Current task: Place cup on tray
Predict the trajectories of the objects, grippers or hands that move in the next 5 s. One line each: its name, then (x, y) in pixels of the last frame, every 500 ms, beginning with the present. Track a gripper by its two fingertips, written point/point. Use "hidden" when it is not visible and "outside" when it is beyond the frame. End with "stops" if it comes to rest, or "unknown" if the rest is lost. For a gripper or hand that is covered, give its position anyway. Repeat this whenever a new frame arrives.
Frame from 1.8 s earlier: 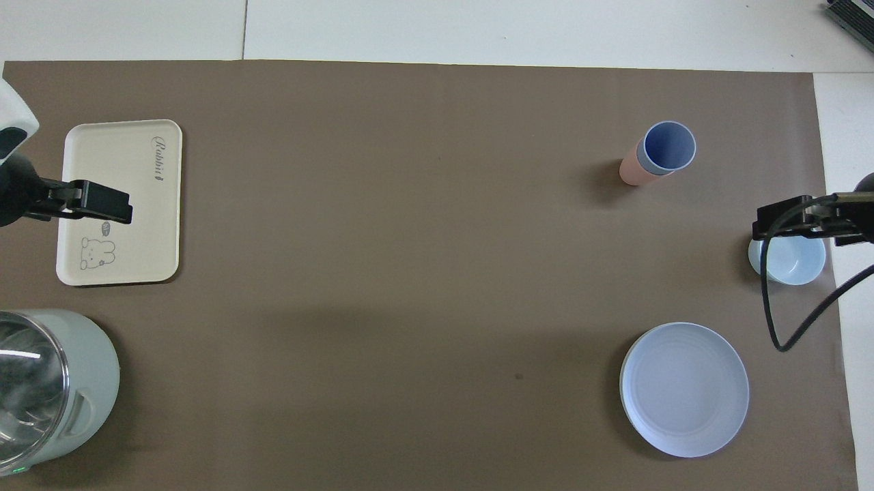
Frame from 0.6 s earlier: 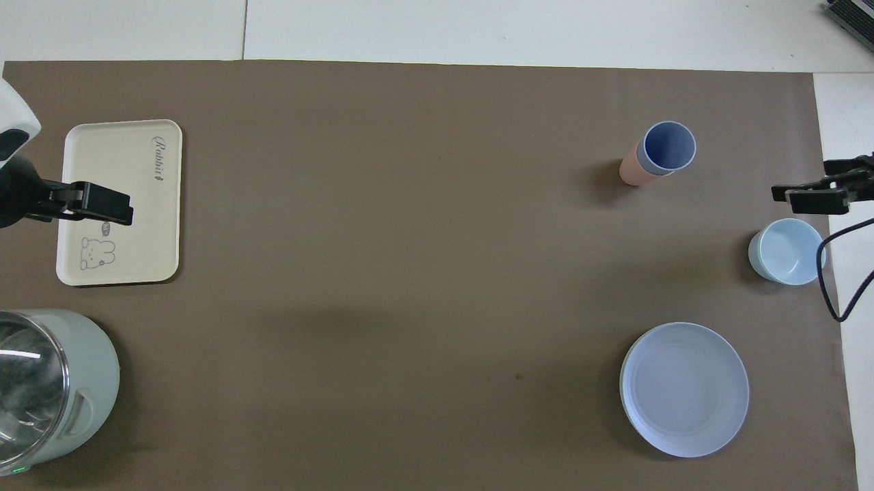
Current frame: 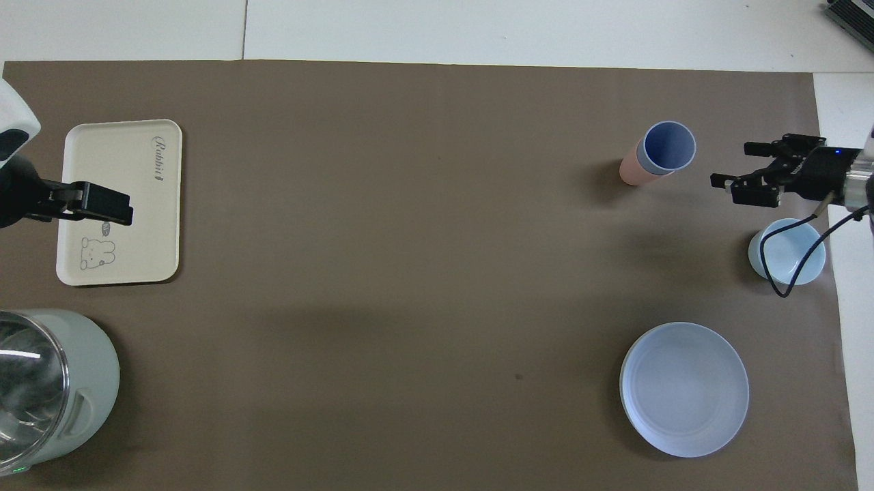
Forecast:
blue cup: (658, 153) (658, 153) (658, 153) (657, 153) (637, 138) (604, 125) (543, 136) (489, 157) (478, 163) (479, 161) (444, 141)
pink cup: (647, 161) (647, 161) (647, 161) (646, 161) (630, 146) (603, 134) (549, 145) (503, 166) (493, 172) stops
robot's left gripper: (124, 215)/(48, 213) (125, 216)/(49, 214) (127, 216)/(52, 214) (129, 216)/(53, 213) (133, 207)/(58, 203) (147, 195)/(75, 193) (260, 169)/(209, 181) (426, 141)/(385, 161) (464, 157)/(432, 171) (454, 165)/(449, 167) (414, 143)/(411, 144)
robot's right gripper: (731, 146)/(702, 177) (687, 151)/(663, 183) (672, 146)/(647, 180) (657, 144)/(631, 178) (646, 141)/(623, 169) (604, 121)/(577, 154) (556, 136)/(525, 175) (518, 150)/(486, 194) (509, 155)/(479, 200) stops

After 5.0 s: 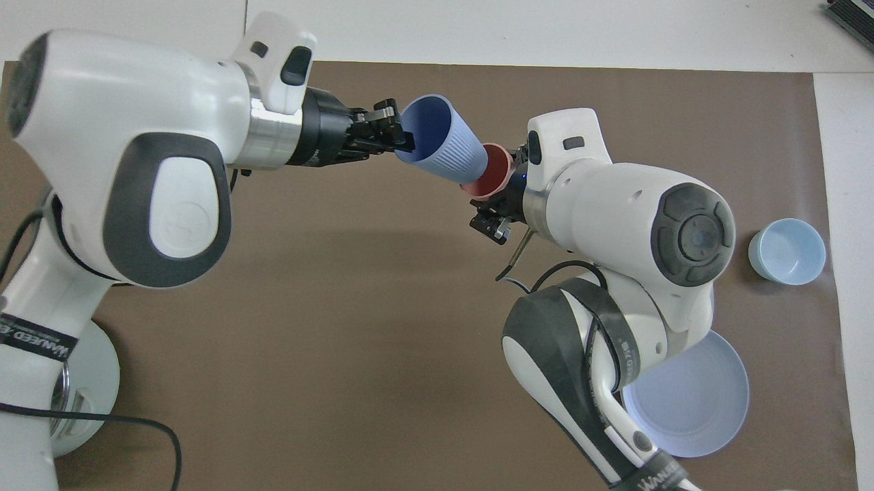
blue cup: (442, 140) (270, 127) (130, 135) (78, 163) (84, 174) (87, 181) stops
pink cup: (493, 172) (551, 131) (591, 105) (598, 104) (597, 105) (605, 107) (633, 119) (649, 144) (647, 153) (645, 161) (645, 162)
robot's left gripper: (411, 141)/(408, 143) (211, 109)/(208, 110) (62, 137)/(59, 138) (48, 165)/(45, 166) (48, 177)/(46, 178) (55, 167)/(29, 179) (90, 135)/(32, 143) (143, 142)/(76, 137) (115, 189)/(38, 182) (127, 193)/(51, 187) (145, 187)/(71, 181)
robot's right gripper: (510, 155)/(479, 199) (555, 117)/(514, 152) (600, 99)/(560, 128) (600, 99)/(560, 128) (608, 99)/(570, 125) (614, 95)/(578, 129) (663, 105)/(632, 136) (654, 130)/(629, 158) (648, 146)/(624, 175) (664, 133)/(633, 169) (698, 113)/(661, 147)

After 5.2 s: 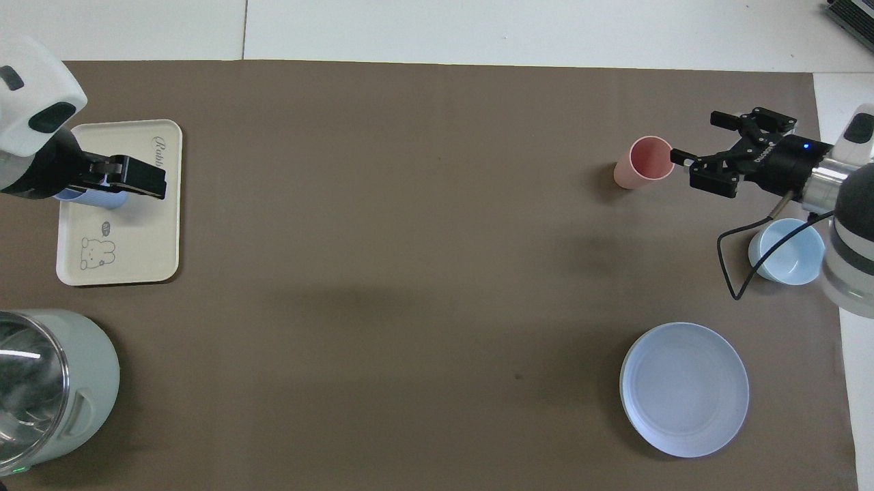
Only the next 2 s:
robot's left gripper: (157, 189)/(83, 183) (126, 190)/(52, 181) (114, 190)/(39, 184) (109, 186)/(33, 189) (110, 197)/(34, 200)
robot's right gripper: (710, 117)/(672, 152) (732, 137)/(681, 165) (795, 212)/(725, 213) (865, 249)/(784, 244) (860, 249)/(780, 243)

